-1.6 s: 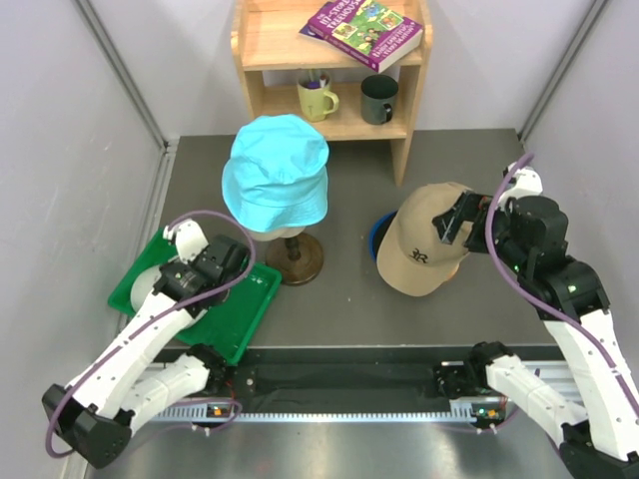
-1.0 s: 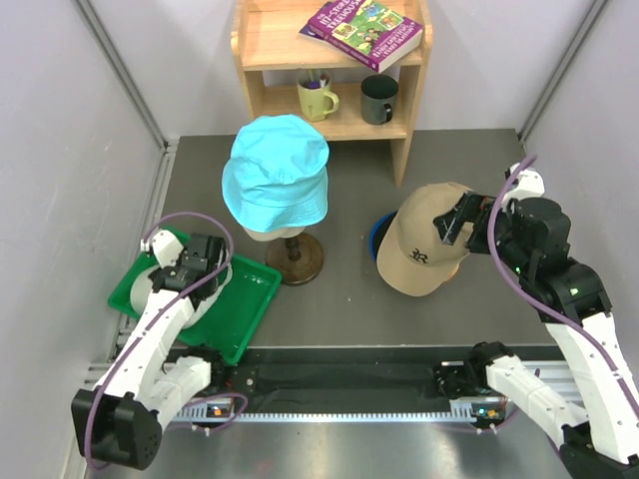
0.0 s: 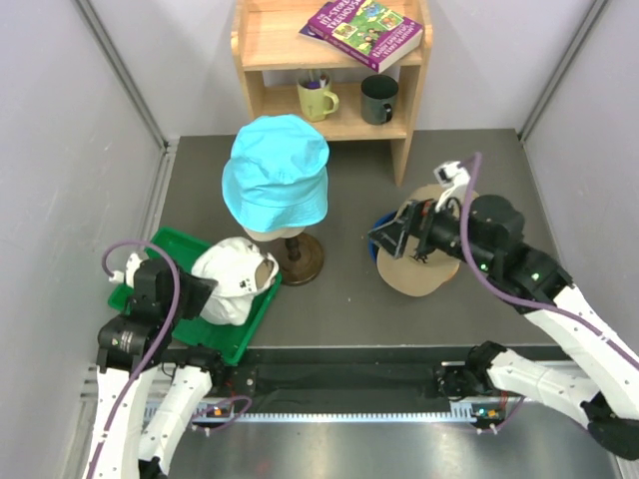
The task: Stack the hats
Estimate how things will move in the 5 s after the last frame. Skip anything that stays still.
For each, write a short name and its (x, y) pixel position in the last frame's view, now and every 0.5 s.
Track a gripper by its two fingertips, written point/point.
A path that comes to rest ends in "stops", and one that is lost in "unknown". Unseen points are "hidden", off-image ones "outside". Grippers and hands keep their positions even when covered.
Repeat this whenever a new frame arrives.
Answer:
white baseball cap: (232, 281) (231, 290) (231, 299) (234, 304) (238, 307) (239, 305) (199, 281) (217, 265) (234, 272) (270, 282) (345, 302)
tan baseball cap with SPORT lettering: (238, 282) (237, 291) (236, 299) (238, 305) (243, 307) (242, 306) (234, 311) stops
robot's left gripper: (210, 289)/(213, 284) (200, 299)/(203, 294) (206, 307)/(211, 301) (205, 307)/(212, 297) (205, 311)/(216, 296) (213, 303)/(215, 300) (172, 277)/(175, 274) (185, 261)/(187, 259) (203, 264)/(205, 262) (219, 271)/(221, 269) (237, 283)/(253, 273)
robot's right gripper: (369, 233)/(396, 225) (311, 275)/(338, 260) (317, 265)/(345, 252) (318, 264)/(346, 251) (318, 264)/(347, 251) (319, 266)/(347, 253) (317, 267)/(346, 254) (302, 252)/(330, 244) (270, 280)/(300, 269) (293, 265)/(293, 265) (383, 266)/(383, 266)

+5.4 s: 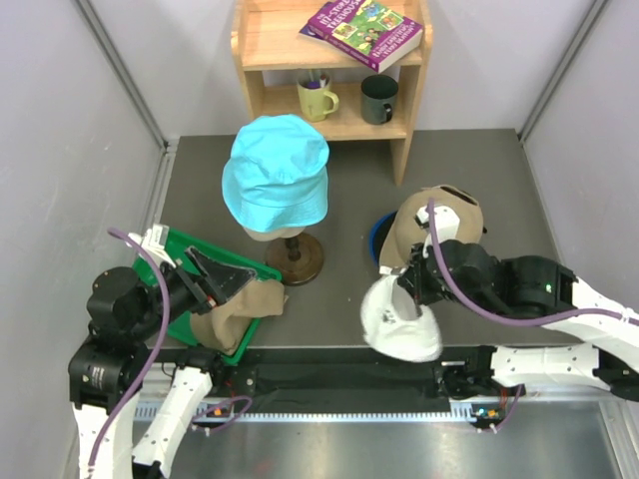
white baseball cap: (401, 317) (402, 296) (423, 262) (427, 241) (423, 237) (420, 240) (422, 238) (425, 236) stops
turquoise bucket hat: (276, 174) (276, 174) (276, 174) (276, 174) (276, 174) (276, 174) (276, 174) (281, 174) (288, 176) (289, 176) (283, 165)
robot's left gripper: (235, 280)/(254, 271) (233, 279)/(253, 269) (232, 275)/(254, 265) (229, 266)/(254, 261) (232, 259)/(258, 258) (233, 287)/(258, 288) (236, 289)/(262, 290) (282, 294)/(309, 300) (321, 303)/(350, 311) (328, 311)/(356, 322) (318, 278)/(346, 284)
robot's right gripper: (402, 279)/(402, 279) (419, 256)/(419, 256) (442, 212)/(442, 212) (472, 195)/(472, 195) (474, 203)/(474, 203) (471, 217)/(471, 217) (473, 214)/(473, 214) (481, 200)/(481, 200) (476, 195)/(477, 195) stops

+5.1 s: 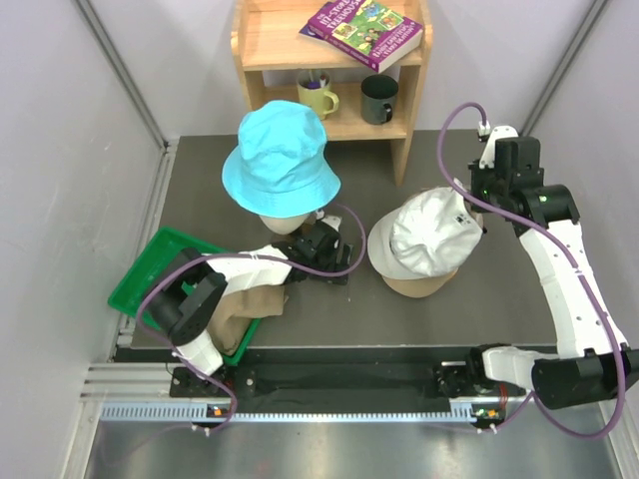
turquoise bucket hat: (281, 161) (250, 144) stops
mannequin head on wooden stand: (287, 200) (263, 187) stops
robot's left gripper: (318, 271)/(346, 277) (302, 248)/(330, 253) (335, 275)/(360, 284) (340, 266)/(366, 272) (359, 258)/(379, 262) (367, 256)/(384, 259) (357, 255)/(375, 259) (368, 254)/(384, 259) (372, 256)/(377, 257) (371, 256)/(371, 256) (370, 238)/(370, 238)
robot's right gripper: (473, 198)/(473, 198) (470, 198)/(470, 198) (469, 206)/(469, 206) (476, 207)/(477, 207) (483, 214)/(484, 214) (486, 215)/(487, 215) (487, 208)/(488, 208) (487, 208)/(488, 208) (487, 209)/(488, 209) (489, 203)/(490, 203) (482, 199)/(482, 199)

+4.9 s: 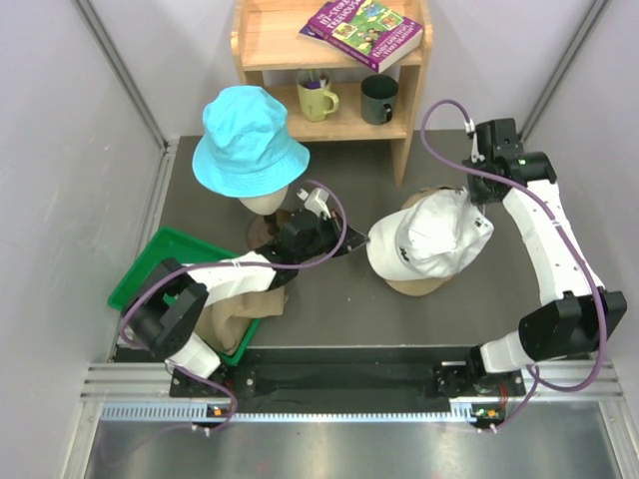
white baseball cap: (430, 236) (431, 236) (431, 236) (432, 235) (436, 234) (436, 229) (431, 225) stops
robot's left gripper: (369, 239)/(369, 239) (368, 247)/(378, 244) (368, 253)/(379, 250) (375, 252)/(383, 250) (383, 250)/(384, 250) (379, 236)/(379, 236) (371, 232)/(371, 232) stops
robot's right gripper: (482, 199)/(482, 199) (477, 199)/(478, 199) (477, 196)/(477, 196) (476, 196)/(476, 196) (476, 194)/(476, 194) (477, 191)/(477, 191) (476, 190)/(476, 190) (478, 189)/(478, 189) (476, 187)/(477, 187) (467, 186)/(493, 185) (461, 187)/(498, 191)

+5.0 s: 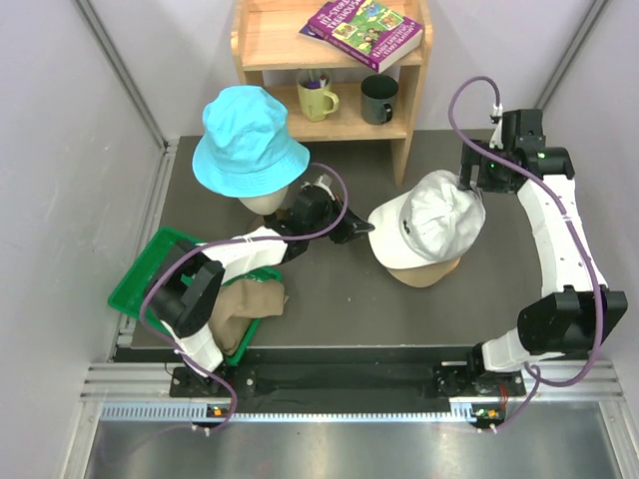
tan baseball cap with SPORT lettering: (235, 313) (235, 313) (235, 313) (235, 313) (235, 313) (235, 313) (235, 313) (255, 302) (315, 255) (331, 247) (330, 247)
robot's left gripper: (371, 228)/(371, 228) (369, 225)/(369, 225) (367, 226)/(369, 225) (346, 235)/(367, 224) (305, 278)/(332, 279) (230, 290)/(264, 296) (227, 302)/(247, 306) (256, 289)/(256, 289) (291, 261)/(291, 261) (304, 253)/(304, 253) (303, 253)/(303, 253)
robot's right gripper: (461, 186)/(498, 189) (468, 202)/(503, 211) (467, 204)/(503, 216) (467, 201)/(504, 212) (473, 186)/(511, 196) (464, 193)/(499, 204) (464, 195)/(499, 206) (459, 193)/(492, 204) (387, 216)/(407, 212) (362, 246)/(377, 235) (353, 248)/(358, 241)

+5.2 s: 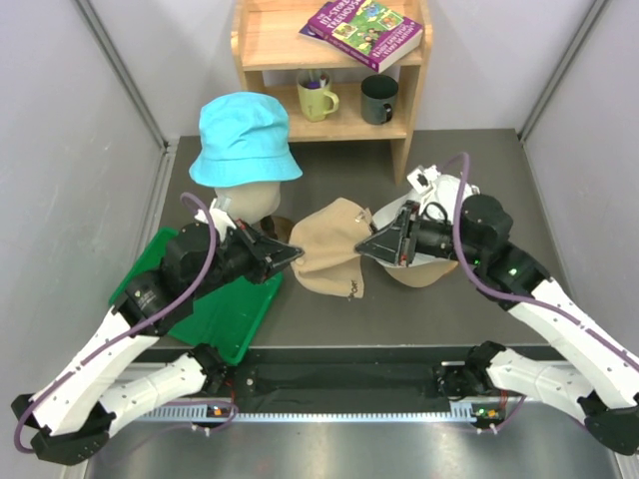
tan baseball cap with SPORT lettering: (329, 247) (353, 240) (383, 228) (419, 224) (427, 224) (431, 224) (431, 224) (432, 224) (434, 222) stops
turquoise bucket hat: (245, 141) (246, 138) (247, 135) (249, 131) (260, 135) (265, 137) (265, 137) (262, 136) (260, 135) stops
mannequin head on wooden stand: (258, 194) (258, 193) (258, 191) (261, 190) (275, 186) (282, 185) (282, 185) (279, 185) (277, 185) stops
robot's left gripper: (299, 251)/(299, 251) (317, 243)/(317, 243) (342, 225)/(345, 223) (333, 227)/(352, 214) (355, 237)/(378, 230) (358, 250)/(382, 246) (363, 254)/(384, 252) (370, 239)/(385, 237) (388, 228)/(388, 228) stops
robot's right gripper: (356, 247)/(357, 246) (378, 243)/(378, 243) (413, 218)/(413, 218) (458, 201)/(458, 201) (482, 204)/(482, 204) (488, 202)/(488, 202) (489, 203)/(489, 203) (489, 205)/(489, 205) (494, 205)/(494, 205) (484, 198)/(503, 203) (476, 187)/(512, 198)

